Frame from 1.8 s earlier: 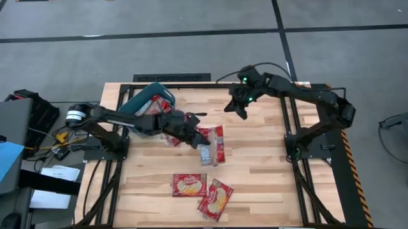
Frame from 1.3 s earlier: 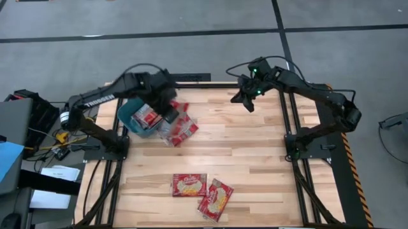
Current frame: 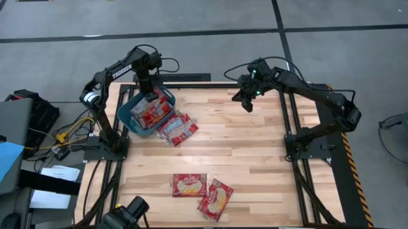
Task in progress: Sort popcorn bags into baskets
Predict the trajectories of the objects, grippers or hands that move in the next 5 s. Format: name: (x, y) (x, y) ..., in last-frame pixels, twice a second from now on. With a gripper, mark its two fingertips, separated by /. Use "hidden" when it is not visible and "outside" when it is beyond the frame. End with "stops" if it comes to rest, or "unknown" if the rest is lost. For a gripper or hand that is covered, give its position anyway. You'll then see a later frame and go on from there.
red popcorn bag: (179, 130) (179, 130) (179, 130) (179, 130) (179, 130) (179, 130) (179, 130) (182, 135) (189, 148) (189, 150) (192, 158)
red popcorn bag: (174, 126) (174, 126) (174, 126) (174, 126) (174, 126) (174, 126) (174, 126) (174, 126) (175, 126) (179, 128) (190, 136)
robot's left gripper: (149, 103)/(149, 103) (148, 101)/(150, 103) (156, 95)/(159, 98) (166, 103)/(169, 106) (164, 113)/(168, 118) (173, 132)/(173, 132) (177, 129)/(177, 129) (183, 139)/(183, 139) (189, 134)/(189, 134) (181, 128)/(181, 128) (194, 150)/(194, 150)
robot's right gripper: (232, 101)/(232, 99) (230, 99)/(231, 97) (223, 102)/(223, 100) (190, 101)/(190, 101) (187, 106)/(187, 105) (212, 92)/(212, 91) (225, 76)/(226, 76) (224, 82)/(224, 82) (225, 84)/(225, 83) (226, 85)/(227, 84) (227, 88)/(227, 87)

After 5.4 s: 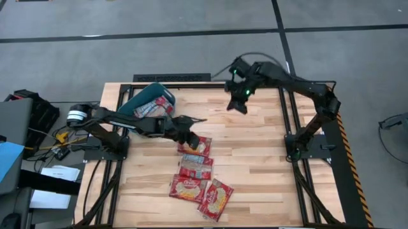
red popcorn bag: (194, 145) (194, 144) (194, 144) (194, 144) (194, 145) (194, 145) (176, 124) (157, 108) (151, 109) stops
robot's left gripper: (200, 138)/(200, 138) (177, 139)/(181, 141) (172, 138)/(182, 141) (176, 141)/(184, 143) (183, 147)/(190, 149) (190, 147)/(191, 147) (188, 124)/(188, 124) (149, 110)/(150, 110) (145, 110)/(146, 109) (140, 106)/(145, 101) (140, 103)/(146, 98)
robot's right gripper: (227, 111)/(227, 110) (222, 129)/(222, 129) (217, 131)/(218, 131) (214, 139)/(214, 138) (206, 143)/(206, 143) (206, 137)/(206, 136) (214, 109)/(214, 108) stops

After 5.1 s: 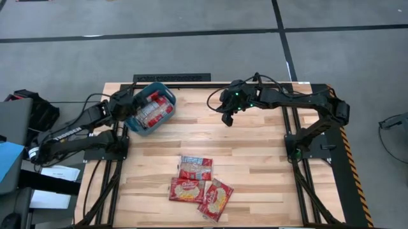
red popcorn bag: (195, 169) (195, 169) (195, 169) (195, 169) (197, 169) (198, 170) (199, 160) (180, 125) (163, 106) (156, 106) (155, 107)
red popcorn bag: (149, 107) (149, 107) (149, 107) (149, 107) (149, 107) (149, 107) (149, 107) (149, 107) (148, 105) (147, 101) (146, 99)
robot's left gripper: (140, 103)/(147, 99) (156, 106)/(160, 105) (176, 146)/(178, 148) (179, 166)/(187, 167) (179, 168)/(188, 170) (186, 170)/(192, 170) (192, 166)/(192, 166) (175, 121)/(176, 121) (152, 108)/(152, 108) (148, 109)/(149, 108) (144, 108)/(148, 102)
robot's right gripper: (216, 111)/(216, 110) (216, 112)/(216, 111) (221, 127)/(221, 125) (225, 143)/(224, 142) (220, 153)/(220, 151) (218, 164)/(218, 163) (213, 163)/(213, 162) (218, 132)/(218, 131) (222, 124)/(222, 123) stops

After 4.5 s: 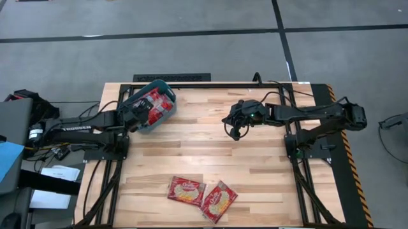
red popcorn bag: (187, 191) (187, 191) (187, 191) (187, 191) (187, 191) (189, 191) (195, 193) (197, 190) (199, 166) (182, 135) (159, 104)
robot's left gripper: (148, 109)/(149, 108) (144, 108)/(148, 102) (158, 113)/(162, 112) (170, 161)/(172, 162) (166, 180)/(174, 182) (172, 186)/(180, 187) (179, 187)/(184, 187) (183, 183)/(183, 183) (189, 162)/(189, 162) (185, 130)/(185, 130) (164, 94)/(164, 94)
robot's right gripper: (222, 122)/(222, 121) (222, 121)/(222, 120) (223, 125)/(223, 124) (224, 138)/(224, 137) (225, 150)/(225, 148) (222, 166)/(222, 164) (215, 177)/(215, 176) (215, 177)/(215, 176) (219, 162)/(220, 160) (220, 159)/(220, 158) (220, 154)/(220, 153)

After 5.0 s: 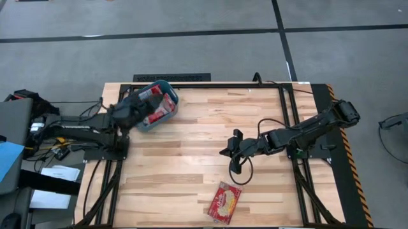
red popcorn bag: (159, 104) (164, 97) (163, 103) (160, 108) (158, 108) stops
robot's left gripper: (164, 94)/(164, 94) (158, 93)/(158, 93) (152, 104)/(152, 104) (145, 106)/(145, 106) (141, 105)/(141, 105) (138, 105)/(139, 103) (137, 104)/(139, 101) (136, 102)/(138, 100) (136, 102)/(139, 101) (137, 103)/(140, 102) (156, 119)/(157, 118)
robot's right gripper: (220, 154)/(220, 153) (220, 152)/(220, 151) (221, 152)/(221, 151) (220, 149)/(221, 148) (215, 145)/(215, 144) (207, 151)/(207, 150) (186, 140)/(186, 140) (174, 122)/(174, 122) (174, 117)/(174, 117) (172, 108)/(172, 108) (208, 120)/(208, 118)

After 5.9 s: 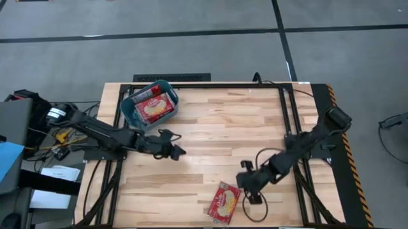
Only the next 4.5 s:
red popcorn bag: (224, 203) (223, 193) (222, 183) (221, 180) (219, 177) (213, 167) (212, 163) (212, 163) (210, 160) (209, 158)
robot's left gripper: (184, 151)/(186, 152) (190, 161)/(192, 162) (192, 162)/(194, 163) (192, 158)/(194, 158) (189, 154)/(193, 156) (187, 153)/(193, 156) (185, 145)/(191, 148) (190, 149)/(196, 151) (192, 151)/(198, 153) (192, 153)/(198, 155)
robot's right gripper: (239, 188)/(239, 187) (235, 198)/(235, 197) (220, 176)/(220, 175) (216, 170)/(216, 170) (221, 182)/(221, 181) (215, 165)/(215, 165) (213, 164)/(213, 164) (216, 161)/(216, 161) (215, 159)/(215, 159) (208, 151)/(208, 151)

